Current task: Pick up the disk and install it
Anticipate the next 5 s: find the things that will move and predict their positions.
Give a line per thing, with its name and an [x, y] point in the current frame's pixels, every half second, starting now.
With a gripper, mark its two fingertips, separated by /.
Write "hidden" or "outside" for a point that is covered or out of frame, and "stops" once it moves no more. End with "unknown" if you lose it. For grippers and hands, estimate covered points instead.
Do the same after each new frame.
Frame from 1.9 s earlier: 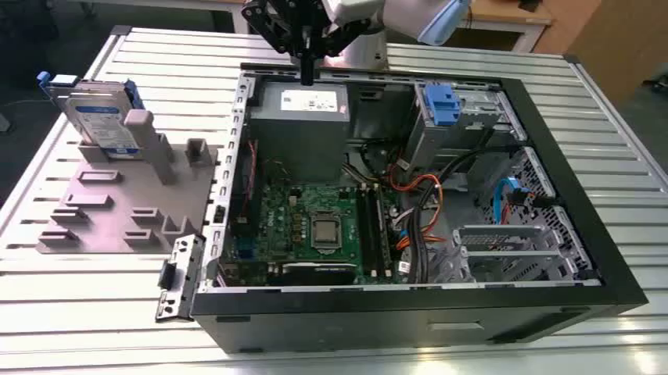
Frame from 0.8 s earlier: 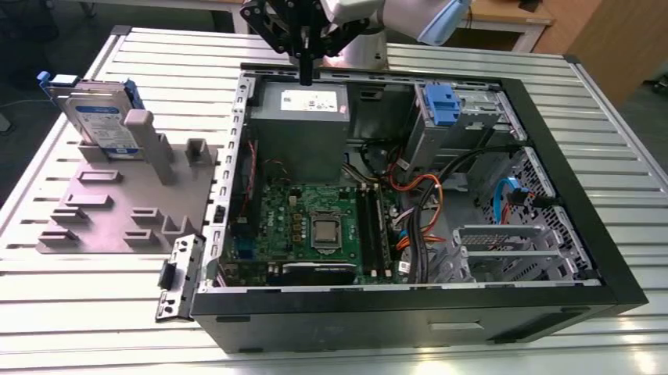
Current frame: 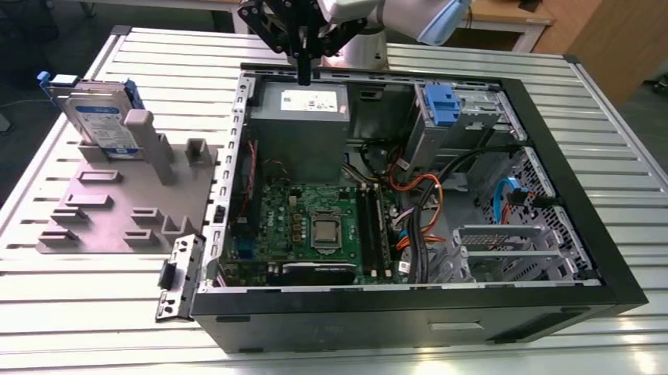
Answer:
gripper: [309, 82]/[309, 82] [308, 82]/[308, 82] [306, 82]/[305, 81] [304, 81]/[304, 81] [304, 81]/[303, 81] [302, 81]/[301, 81] [300, 81]/[299, 81] stops

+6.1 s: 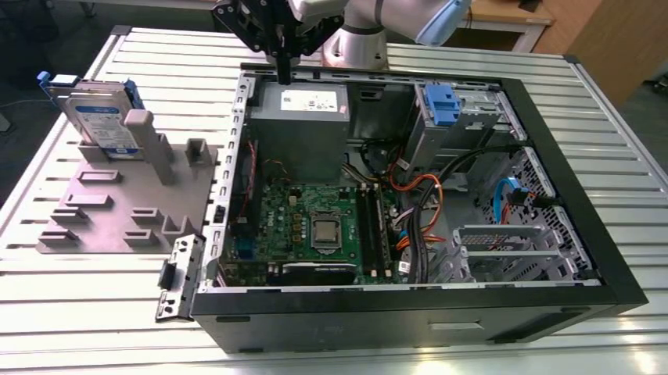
gripper: [290, 81]/[289, 81] [288, 81]/[288, 81] [287, 81]/[287, 81] [287, 81]/[286, 81] [285, 81]/[285, 81] [282, 81]/[282, 81] [279, 80]/[279, 80] [279, 80]/[278, 80] [278, 80]/[277, 80] stops

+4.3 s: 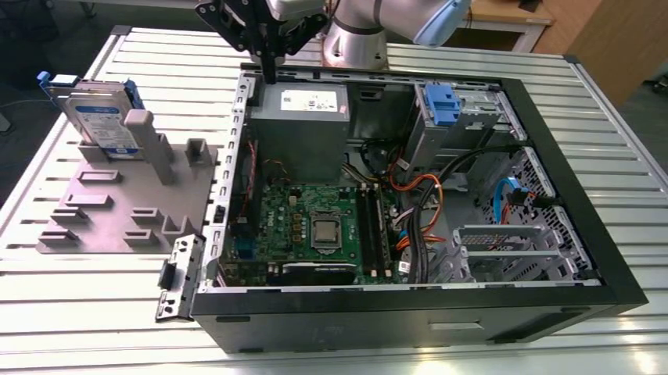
gripper: [276, 80]/[276, 80] [274, 80]/[273, 80] [272, 80]/[271, 80] [271, 80]/[271, 80] [269, 80]/[268, 80] [266, 80]/[266, 80] [263, 80]/[262, 80] [261, 80]/[260, 80] [258, 80]/[258, 80] stops

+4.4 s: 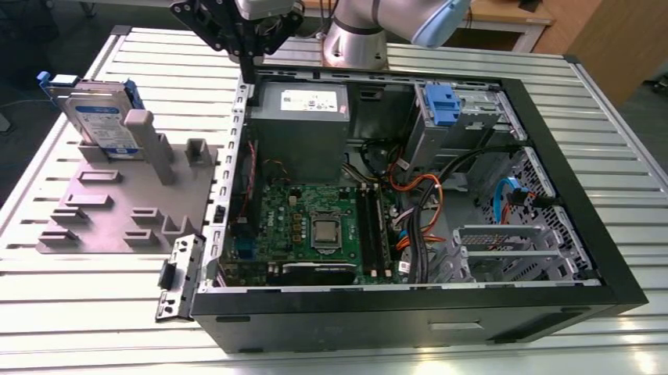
gripper: [256, 80]/[256, 80] [254, 80]/[253, 80] [253, 80]/[252, 80] [252, 80]/[251, 80] [251, 80]/[250, 80] [249, 80]/[249, 80] [247, 80]/[247, 80] [245, 80]/[244, 80] stops

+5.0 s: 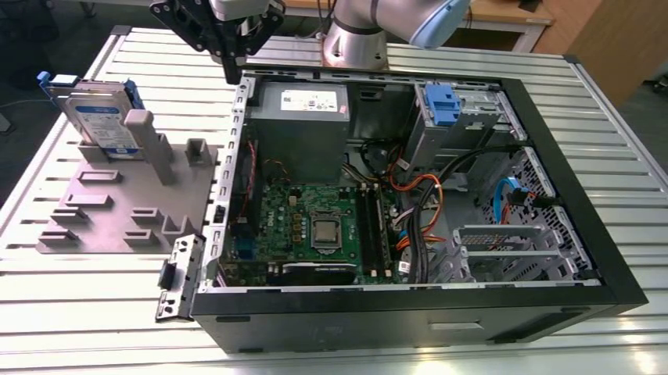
gripper: [240, 81]/[240, 81] [239, 81]/[238, 80] [236, 80]/[235, 80] [235, 80]/[235, 80] [233, 80]/[232, 80] [228, 80]/[228, 80] [221, 80]/[221, 80] stops

